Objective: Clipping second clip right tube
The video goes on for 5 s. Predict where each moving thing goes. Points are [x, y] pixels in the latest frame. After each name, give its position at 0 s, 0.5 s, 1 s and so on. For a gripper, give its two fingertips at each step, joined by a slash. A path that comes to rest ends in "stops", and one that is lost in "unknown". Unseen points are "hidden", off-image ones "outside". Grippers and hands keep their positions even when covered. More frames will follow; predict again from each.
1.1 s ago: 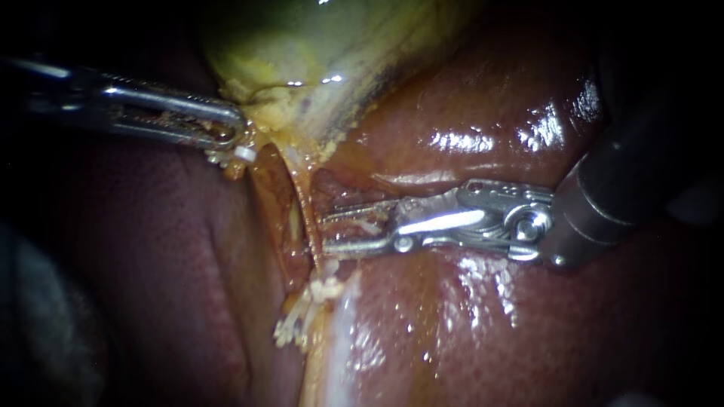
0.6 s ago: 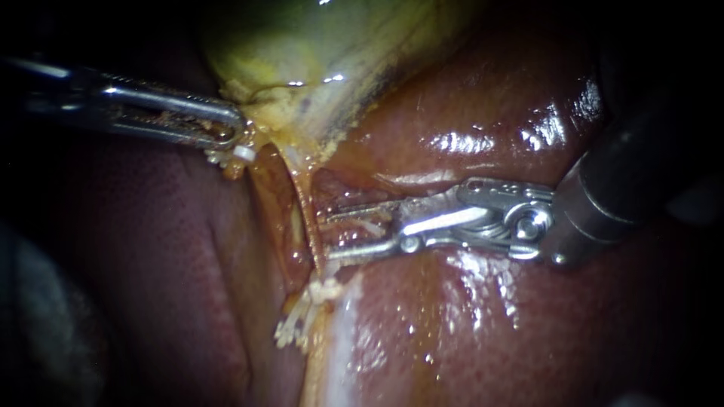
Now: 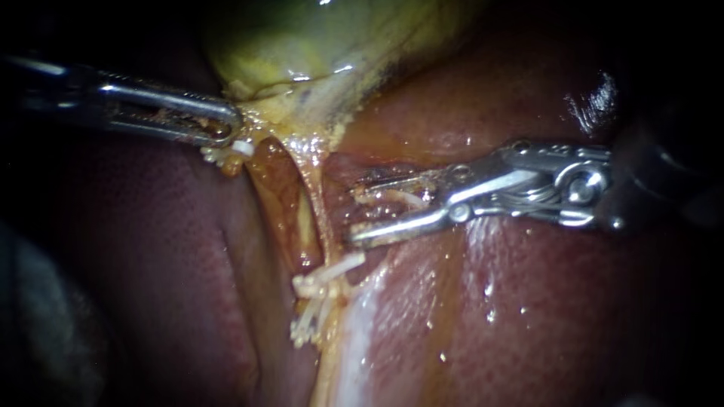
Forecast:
white surgical clip: [387, 209] [387, 227] [366, 239] [323, 252] [302, 261] [294, 268] [280, 267] [283, 270] [287, 285] [280, 288] [277, 285]
white surgical clip: [328, 274] [316, 279] [303, 284] [290, 283] [290, 284] [286, 287] [279, 285] [280, 287] [281, 299] [279, 302] [277, 305]
thin pinkish tissue tube: [322, 220] [313, 226] [309, 228] [305, 229] [306, 230] [305, 231] [292, 231] [292, 232] [293, 237] stops
right gripper: [355, 194]/[345, 240] [353, 210]/[343, 260] [332, 221]/[323, 271] [292, 235]/[279, 283] [271, 246]/[256, 289] [258, 255]/[249, 296] [239, 251]/[234, 297] [241, 254]/[237, 300] [245, 275]/[244, 316] [237, 285]/[237, 310] [234, 287]/[235, 300]

